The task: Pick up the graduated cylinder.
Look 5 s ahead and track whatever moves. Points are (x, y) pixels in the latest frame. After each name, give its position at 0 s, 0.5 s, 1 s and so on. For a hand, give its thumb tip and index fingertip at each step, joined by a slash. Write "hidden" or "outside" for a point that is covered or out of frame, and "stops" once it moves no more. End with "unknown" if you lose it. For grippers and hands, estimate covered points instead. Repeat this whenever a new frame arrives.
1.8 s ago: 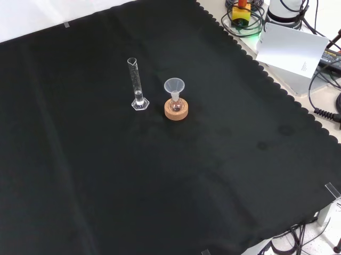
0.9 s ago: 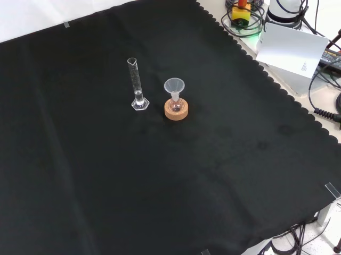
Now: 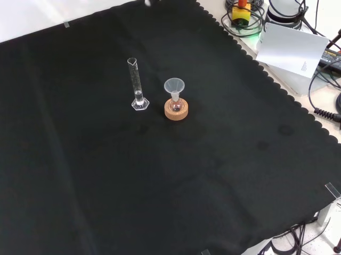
five-fingered robot hand: (148, 4)/(115, 0) (143, 20)/(109, 14) (140, 35)/(106, 28) (143, 46)/(108, 40) (149, 58)/(114, 53) (153, 65)/(118, 60) (152, 71)/(117, 67) (150, 77)/(117, 73) (150, 80)/(117, 77) (150, 82)/(119, 80) (149, 83)/(122, 81)

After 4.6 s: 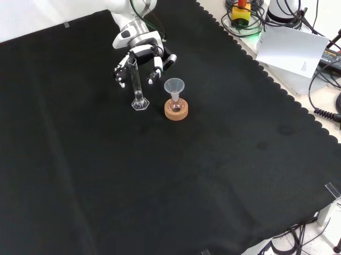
glass graduated cylinder: (137, 86) (137, 86) (137, 86) (137, 86) (137, 86) (136, 86) (134, 84) (132, 78) (131, 71) (133, 67) (136, 58)
five-fingered robot hand: (150, 82)/(119, 80) (149, 83)/(123, 82) (148, 84)/(122, 83) (147, 86)/(124, 84) (146, 87)/(125, 86) (142, 87)/(128, 87) (141, 87)/(127, 86) (140, 81)/(126, 79) (139, 74)/(125, 71) (141, 71)/(126, 67) (144, 62)/(129, 58)

